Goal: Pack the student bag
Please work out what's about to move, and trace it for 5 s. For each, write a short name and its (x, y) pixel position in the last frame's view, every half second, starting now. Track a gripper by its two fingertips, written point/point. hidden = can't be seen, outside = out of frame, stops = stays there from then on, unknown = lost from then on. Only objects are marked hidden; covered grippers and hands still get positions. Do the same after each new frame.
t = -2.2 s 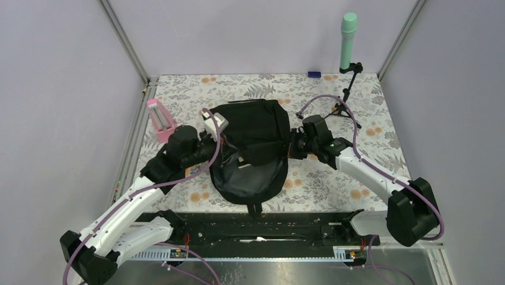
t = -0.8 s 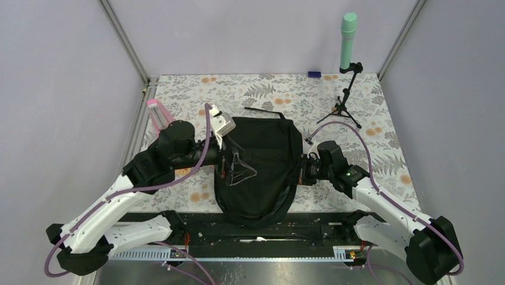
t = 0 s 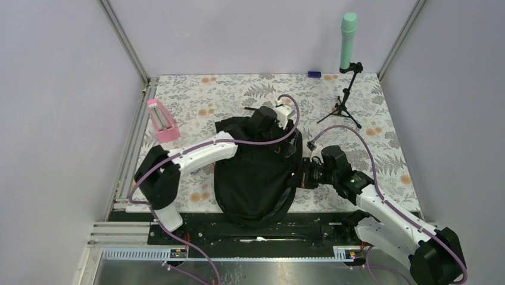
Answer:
black backpack: (257, 168) (257, 168) (257, 168) (257, 168) (258, 168) (260, 165) (261, 162) (259, 159) (258, 158) (260, 160) (262, 161)
robot's left gripper: (278, 138)/(296, 150) (280, 137)/(293, 144) (273, 141)/(290, 148) (271, 145)/(289, 155) (284, 152)/(284, 152) (288, 146)/(288, 146) (288, 130)/(288, 130) (268, 99)/(278, 100) (279, 132)/(296, 140) (283, 158)/(298, 166) (296, 163)/(296, 163)

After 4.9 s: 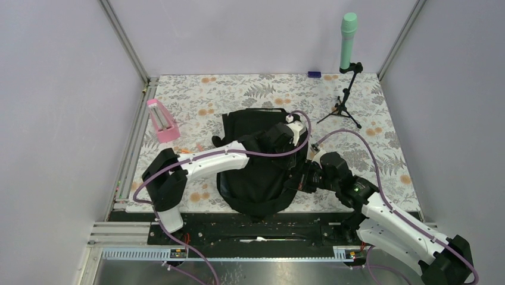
black backpack: (261, 161) (267, 160) (269, 157) (269, 157) (269, 157) (269, 157) (272, 156) (274, 156) stops
robot's left gripper: (295, 164)/(295, 164) (302, 152)/(302, 152) (304, 139)/(304, 139) (299, 131)/(303, 133) (292, 131)/(307, 138) (302, 156)/(306, 158) (310, 144)/(310, 144) (305, 135)/(308, 136) (271, 139)/(285, 146) (291, 166)/(302, 174) (294, 166)/(294, 166)
robot's right gripper: (284, 184)/(284, 184) (286, 180)/(286, 180) (288, 169)/(288, 169) (291, 168)/(291, 168) (291, 177)/(291, 177) (300, 176)/(300, 176) (303, 173)/(303, 173) (294, 169)/(294, 169) (303, 168)/(303, 168) (308, 166)/(308, 166) (310, 156)/(310, 156)

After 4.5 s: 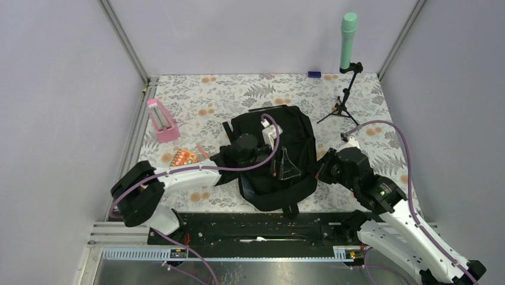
black backpack: (275, 157) (276, 155) (276, 153) (277, 154) (277, 154) (277, 154) (277, 153) (279, 150) (276, 144) (268, 145) (268, 145)
robot's left gripper: (290, 165)/(301, 173) (294, 167)/(294, 167) (288, 163)/(290, 164) (293, 135)/(306, 140) (300, 145)/(314, 150) (313, 149)/(324, 152) (322, 151)/(322, 151) (318, 129)/(318, 129) (310, 115)/(310, 115) (283, 89)/(297, 87) (302, 135)/(314, 143)
robot's right gripper: (308, 166)/(308, 166) (310, 157)/(310, 157) (311, 150)/(311, 150) (306, 167)/(306, 167) (304, 169)/(304, 169) (304, 169)/(304, 169) (305, 172)/(305, 172) (303, 173)/(303, 173) (291, 169)/(291, 169) (290, 173)/(290, 173) (293, 176)/(293, 176)

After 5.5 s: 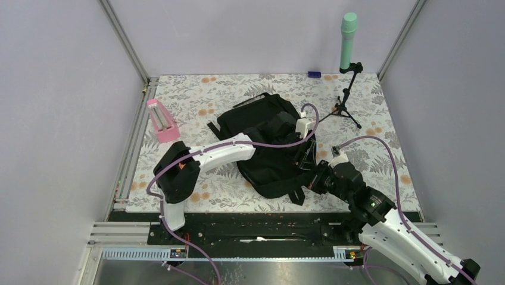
black backpack: (268, 145) (271, 147) (275, 144) (274, 138) (268, 133) (265, 132) (270, 130) (275, 127) (274, 131) (271, 137) (268, 147)
robot's left gripper: (308, 162)/(316, 169) (317, 167)/(322, 171) (322, 156)/(322, 156) (319, 132)/(319, 132) (304, 111)/(304, 111) (294, 96)/(300, 96) (254, 98)/(273, 100) (249, 138)/(267, 144) (251, 142)/(258, 147) (275, 163)/(275, 163) (287, 150)/(303, 164)
robot's right gripper: (296, 177)/(296, 177) (300, 179)/(300, 179) (299, 178)/(299, 178) (290, 169)/(290, 169) (277, 167)/(277, 167) (276, 165)/(276, 165) (290, 159)/(290, 159) (308, 140)/(308, 140) (307, 139)/(307, 139) (307, 128)/(307, 128) (299, 126)/(299, 126)

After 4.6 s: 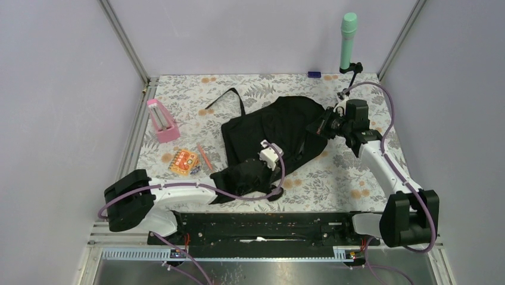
black backpack: (271, 138) (268, 149) (267, 152) (267, 152) (264, 152) (255, 152) (244, 156) stops
robot's left gripper: (280, 169)/(280, 169) (277, 130)/(296, 144) (257, 97)/(274, 104) (273, 100)/(281, 104) (269, 100)/(269, 100) (250, 99)/(250, 99) (223, 110)/(225, 109) (228, 87)/(243, 93) (260, 90)/(270, 101) (261, 92)/(271, 104) (259, 94)/(268, 107)
robot's right gripper: (306, 128)/(306, 128) (298, 125)/(298, 125) (290, 127)/(290, 127) (290, 128)/(290, 128) (296, 130)/(296, 130) (290, 136)/(290, 136) (282, 110)/(282, 110) (276, 110)/(276, 110) stops

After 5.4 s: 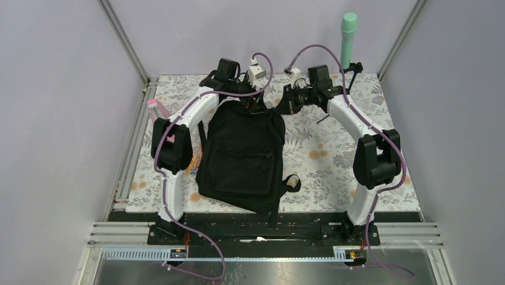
robot's left gripper: (261, 96)/(269, 109) (259, 98)/(267, 111) (258, 98)/(266, 111) (267, 109)/(267, 109) (266, 101)/(266, 101) (265, 98)/(265, 98) (258, 97)/(258, 97) (250, 97)/(250, 97) (248, 100)/(248, 100) (227, 78)/(244, 82) (240, 133)/(258, 141)
robot's right gripper: (274, 111)/(274, 111) (273, 112)/(273, 112) (273, 112)/(273, 112) (273, 112)/(273, 112) (271, 118)/(271, 118) (277, 124)/(277, 124) (272, 138)/(272, 138) (269, 152)/(269, 152) (266, 163)/(268, 162) (268, 167)/(285, 161) (270, 156)/(288, 154)

